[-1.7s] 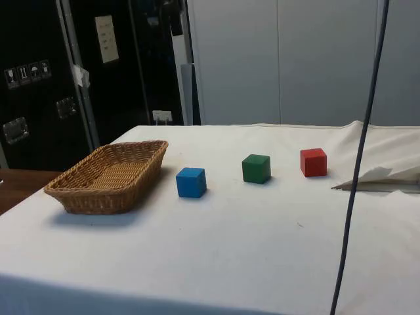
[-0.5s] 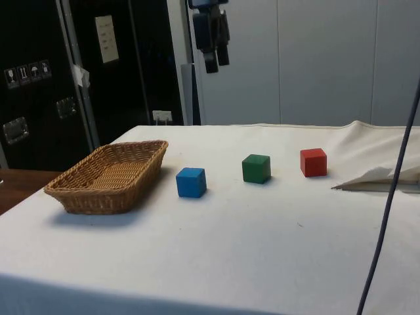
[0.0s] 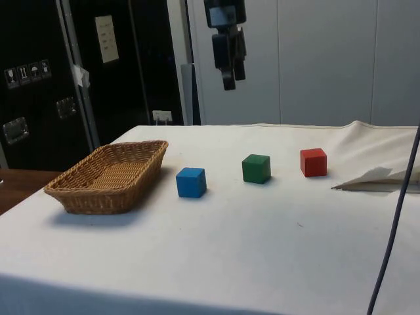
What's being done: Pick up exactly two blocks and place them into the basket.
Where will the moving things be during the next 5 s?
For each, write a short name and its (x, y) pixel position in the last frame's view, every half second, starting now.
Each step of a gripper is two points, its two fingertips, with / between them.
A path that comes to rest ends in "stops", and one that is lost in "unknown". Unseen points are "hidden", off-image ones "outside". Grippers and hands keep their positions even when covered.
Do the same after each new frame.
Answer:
green block: (257, 169) (257, 169) (257, 169) (257, 169) (257, 169) (257, 169) (257, 168) (254, 164) (241, 149) (220, 130) (199, 114)
black robot gripper: (230, 88)/(240, 78) (234, 107)/(246, 96) (237, 127)/(252, 113) (243, 140)/(257, 125) (245, 153)/(260, 137) (247, 166)/(261, 151) (249, 169)/(259, 157) (247, 167)/(256, 157) (235, 152)/(244, 143) (213, 132)/(224, 124) (192, 116)/(203, 108)

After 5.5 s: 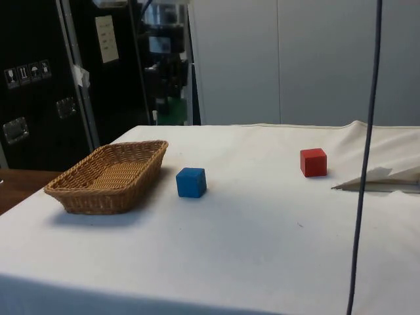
green block: (172, 112) (144, 116) (128, 135) (112, 154) (101, 171) (99, 180) stops
black robot gripper: (163, 112)/(177, 105) (135, 117)/(150, 108) (119, 138)/(134, 126) (103, 158)/(118, 145) (91, 175)/(109, 159) (86, 183)/(110, 164) (86, 174)/(112, 156) (96, 155)/(121, 138) (114, 142)/(138, 127) (135, 137)/(158, 122) (159, 135)/(179, 120)

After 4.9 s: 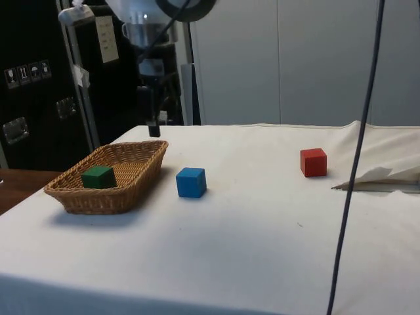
black robot gripper: (154, 135)/(175, 121) (180, 132)/(196, 117) (203, 127)/(214, 113) (225, 128)/(233, 114) (251, 132)/(256, 118) (270, 136)/(271, 121) (285, 140)/(282, 125) (299, 147)/(294, 133) (313, 153)/(307, 140) (321, 157)/(314, 144) (320, 158)/(311, 145)

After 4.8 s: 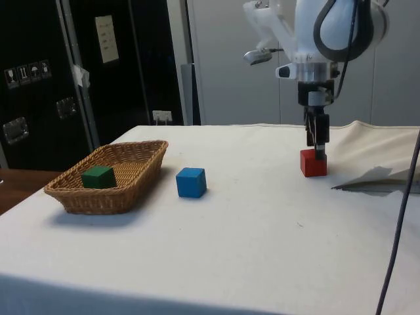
red block: (314, 163) (314, 163) (314, 163) (314, 163) (314, 163) (314, 163) (297, 154) (275, 139) (252, 124) (229, 113) (206, 110)
black robot gripper: (320, 157)/(312, 144) (320, 159)/(310, 146) (316, 161)/(307, 148) (315, 164)/(305, 150) (314, 169)/(306, 156) (314, 169)/(308, 157) (297, 159)/(293, 148) (274, 144)/(272, 133) (251, 129)/(250, 119) (226, 118)/(227, 108) (202, 115)/(205, 105)

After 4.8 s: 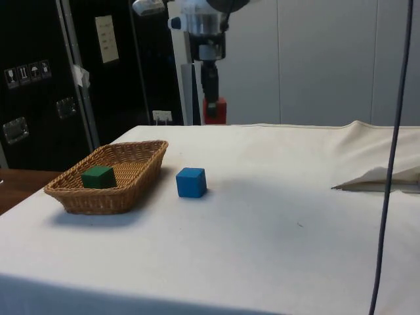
red block: (215, 111) (192, 110) (170, 110) (149, 113) (134, 126) (130, 144) (128, 157) (126, 162) stops
black robot gripper: (211, 115)/(214, 106) (189, 114)/(193, 105) (166, 114)/(171, 105) (145, 117)/(150, 108) (129, 130)/(136, 120) (125, 148)/(132, 138) (124, 161)/(131, 149) (122, 160)/(131, 146) (117, 146)/(129, 133) (116, 131)/(129, 119) (119, 119)/(133, 108)

